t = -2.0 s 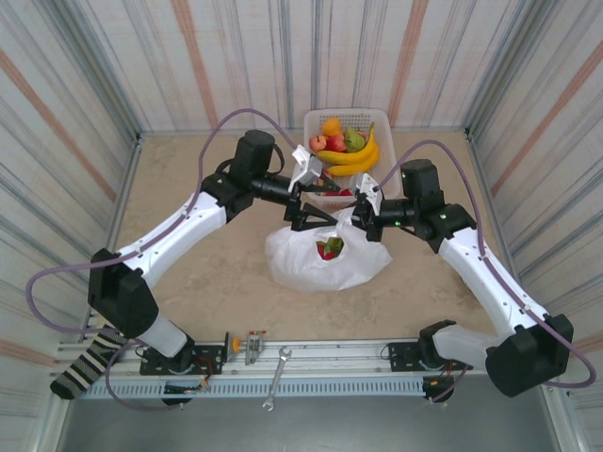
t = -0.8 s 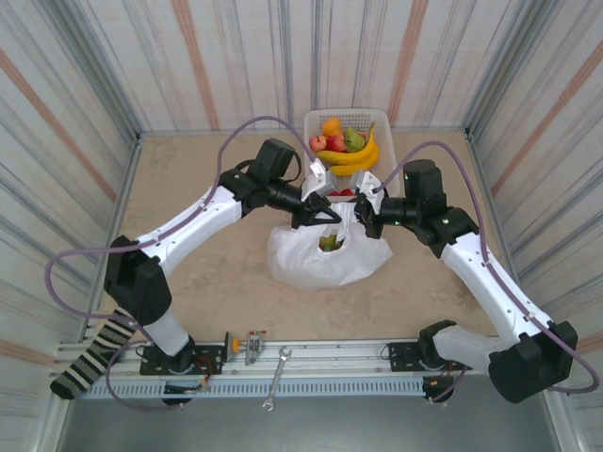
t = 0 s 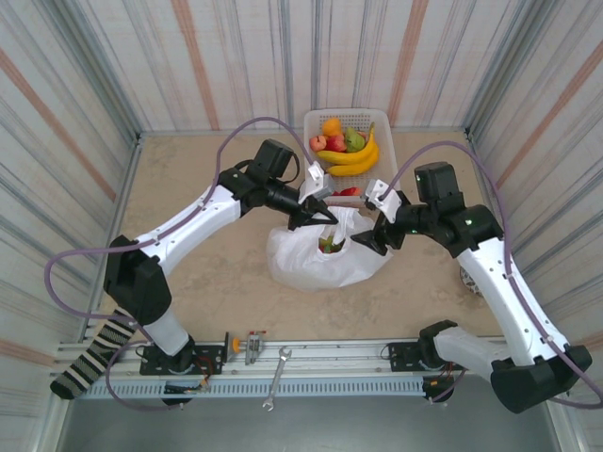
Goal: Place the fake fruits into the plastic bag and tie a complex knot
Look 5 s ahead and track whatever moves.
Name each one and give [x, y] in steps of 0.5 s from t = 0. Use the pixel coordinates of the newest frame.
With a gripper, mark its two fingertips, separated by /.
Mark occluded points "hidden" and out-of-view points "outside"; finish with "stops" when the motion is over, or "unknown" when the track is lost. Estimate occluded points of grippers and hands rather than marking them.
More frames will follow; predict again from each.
robot's left gripper: [336, 222]/[336, 222] [336, 223]/[336, 223] [335, 223]/[335, 223] [329, 210]/[328, 220] [318, 197]/[322, 228] [326, 197]/[334, 226] [326, 206]/[330, 219] [325, 214]/[325, 214] [324, 214]/[324, 214] [319, 207]/[322, 219] [283, 176]/[291, 191]
robot's right gripper: [353, 238]/[366, 206] [350, 233]/[363, 198] [339, 226]/[345, 205] [336, 218]/[336, 217] [332, 213]/[332, 213] [331, 213]/[331, 213] [332, 211]/[332, 211] [333, 220]/[337, 209] [326, 222]/[330, 211] [329, 210]/[329, 210] [327, 209]/[327, 209]

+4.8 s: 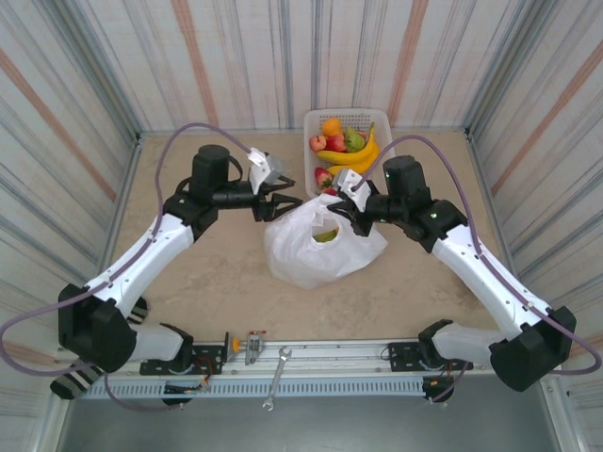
robot's left gripper: [294, 185]/[301, 203] [298, 189]/[304, 202] [314, 198]/[315, 214] [317, 201]/[318, 218] [318, 207]/[319, 214] [319, 211]/[319, 211] stops
robot's right gripper: [329, 208]/[329, 208] [326, 207]/[326, 207] [328, 205]/[328, 205] [326, 204]/[326, 204] [323, 205]/[323, 205] [323, 209]/[324, 206] [333, 220]/[349, 193] [352, 225]/[360, 215] [333, 229]/[341, 221] [336, 223]/[345, 214] [334, 214]/[342, 206]

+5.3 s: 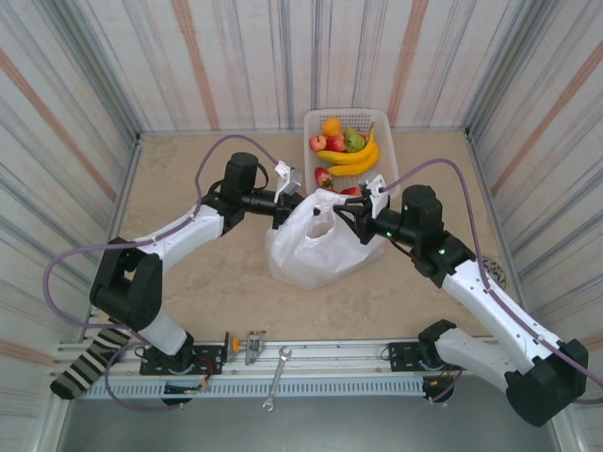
robot's left gripper: [319, 213]/[319, 213] [317, 210]/[317, 211] [304, 204]/[304, 204] [288, 203]/[288, 204] [265, 209]/[265, 209] [257, 217]/[257, 217] [257, 213]/[257, 213] [227, 188]/[248, 195] [159, 195]/[195, 187] [161, 222]/[195, 213] [168, 223]/[201, 217]
robot's right gripper: [334, 208]/[339, 203] [336, 205]/[336, 205] [351, 219]/[351, 219] [368, 224]/[368, 224] [387, 232]/[387, 232] [392, 238]/[392, 238] [389, 238]/[389, 238] [391, 205]/[415, 204] [430, 187]/[463, 198] [427, 218]/[457, 231] [419, 206]/[448, 216]

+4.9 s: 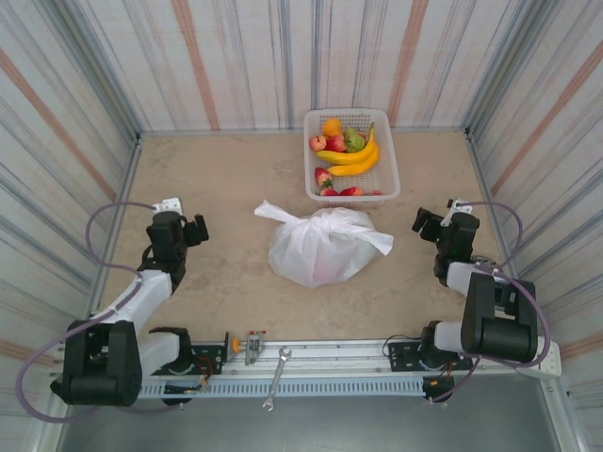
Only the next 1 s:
robot's left gripper: [165, 224]/[198, 217] [177, 215]/[209, 213] [185, 210]/[216, 210]
robot's right gripper: [420, 209]/[449, 219] [402, 211]/[432, 215] [401, 205]/[431, 208]

